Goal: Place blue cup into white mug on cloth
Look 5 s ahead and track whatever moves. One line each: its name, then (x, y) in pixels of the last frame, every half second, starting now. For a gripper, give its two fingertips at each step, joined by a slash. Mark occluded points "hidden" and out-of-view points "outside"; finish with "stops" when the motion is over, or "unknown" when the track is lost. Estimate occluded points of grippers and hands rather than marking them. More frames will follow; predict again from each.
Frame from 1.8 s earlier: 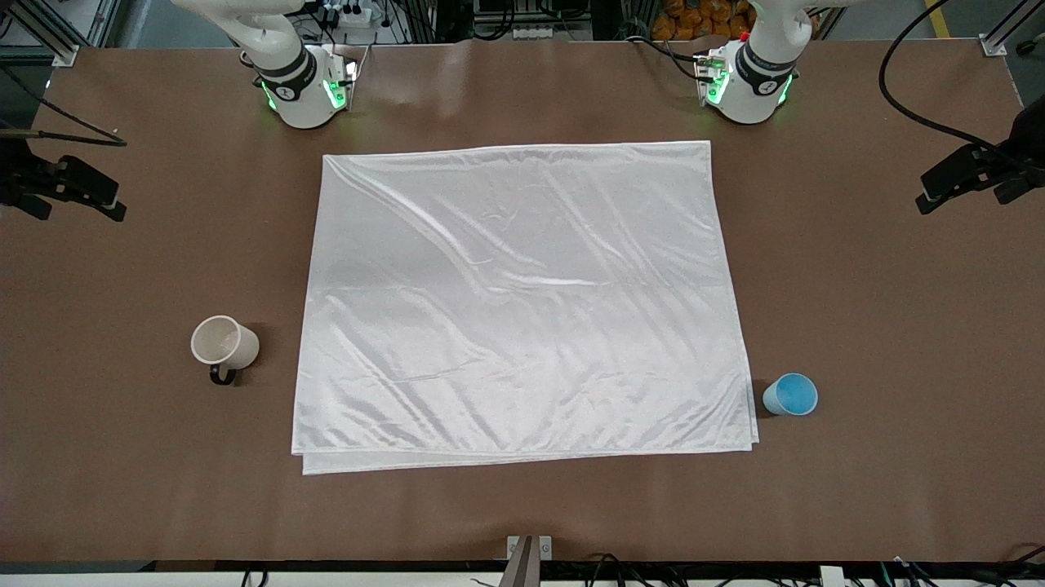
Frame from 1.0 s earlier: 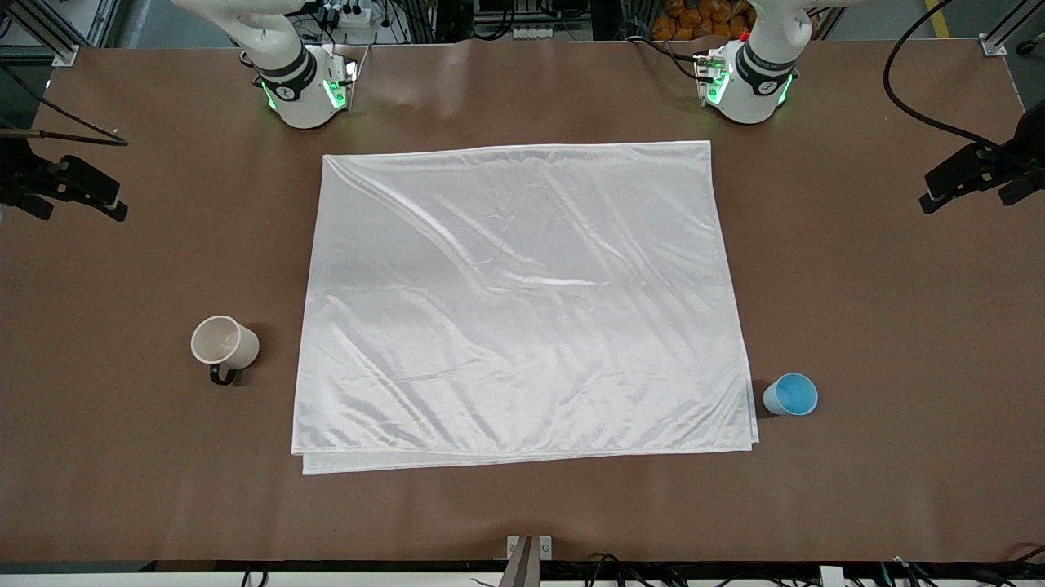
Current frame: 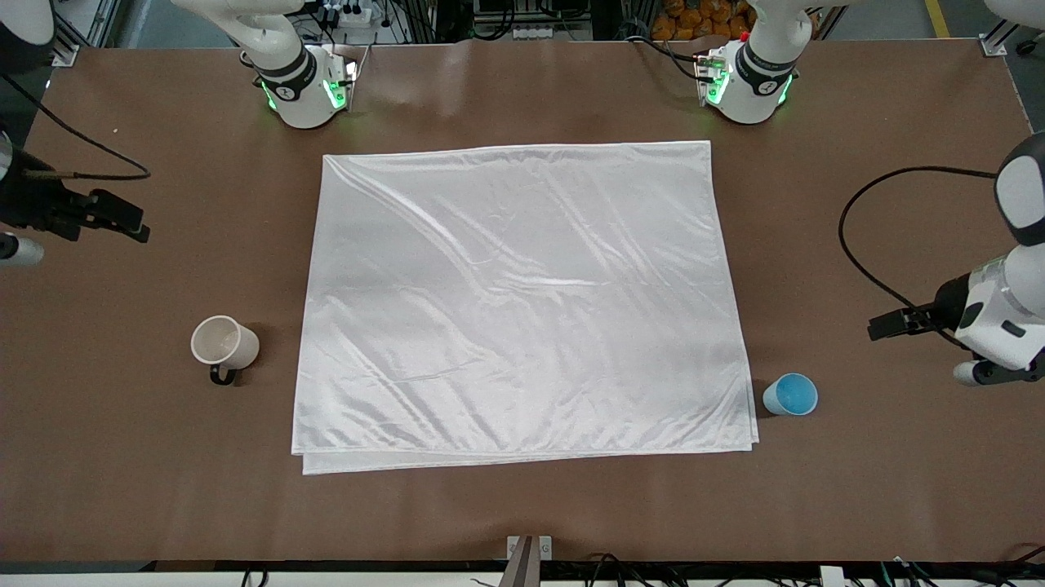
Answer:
white mug: (225, 346) (225, 346) (225, 346) (225, 346) (227, 345) (231, 343) (245, 344) (305, 339) (382, 325) (451, 312) (479, 309)
blue cup: (790, 395) (790, 395) (790, 395) (790, 395) (792, 395) (798, 399) (813, 409) (836, 409) (873, 398) (908, 387) (923, 373)
left gripper: (145, 240)/(142, 214) (185, 312)/(183, 295) (215, 363)/(213, 351) (227, 373)/(224, 360) (233, 372)/(229, 360) (237, 372)/(232, 360) (251, 377)/(245, 364) (307, 377)/(305, 364) (382, 365)/(383, 352) (449, 355)/(453, 342) (478, 350)/(483, 339)
right gripper: (870, 338)/(870, 321) (839, 369)/(838, 355) (811, 391)/(810, 379) (797, 398)/(795, 387) (798, 400)/(796, 389) (805, 402)/(804, 391) (821, 409)/(818, 398) (844, 408)/(841, 393) (888, 399)/(883, 379) (927, 389)/(921, 365) (944, 377)/(940, 348)

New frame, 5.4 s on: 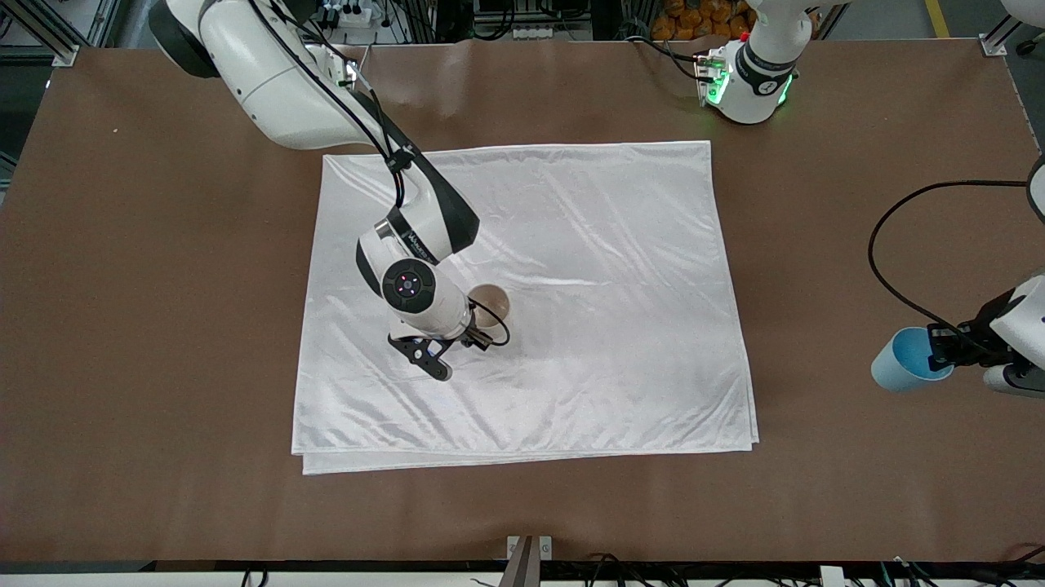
blue cup: (911, 359) (840, 354) (746, 337) (636, 306) (548, 300) (492, 298) (485, 297) (490, 301) (495, 305) stops
left gripper: (485, 349)/(490, 338) (489, 348)/(494, 337) (485, 358)/(491, 346) (440, 380)/(447, 368) (377, 384)/(383, 372) (335, 370)/(339, 358) (323, 332)/(325, 321) (306, 300)/(308, 288) (250, 279)/(251, 264) (203, 257)/(202, 235) (182, 237)/(179, 209)
right gripper: (932, 364)/(929, 331) (859, 357)/(857, 326) (764, 337)/(758, 309) (649, 302)/(636, 279) (555, 292)/(542, 273) (495, 290)/(481, 274) (485, 291)/(471, 276) (490, 295)/(476, 280) (496, 303)/(479, 284) (540, 302)/(523, 286) (633, 296)/(616, 283)

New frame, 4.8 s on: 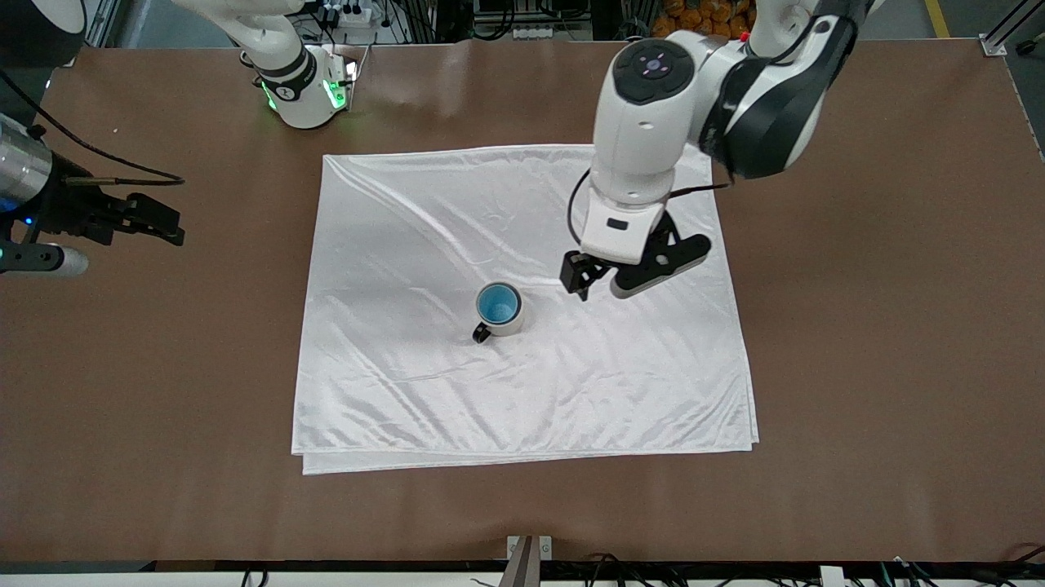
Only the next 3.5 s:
left gripper: (181, 243)/(178, 215) (183, 228)/(180, 199) (171, 230)/(170, 199) stops
right gripper: (583, 298)/(567, 287) (707, 293)/(691, 277) (789, 276)/(776, 251) (823, 269)/(814, 243) (857, 268)/(851, 241) (886, 257)/(881, 228) (910, 249)/(906, 218) (913, 248)/(910, 217)

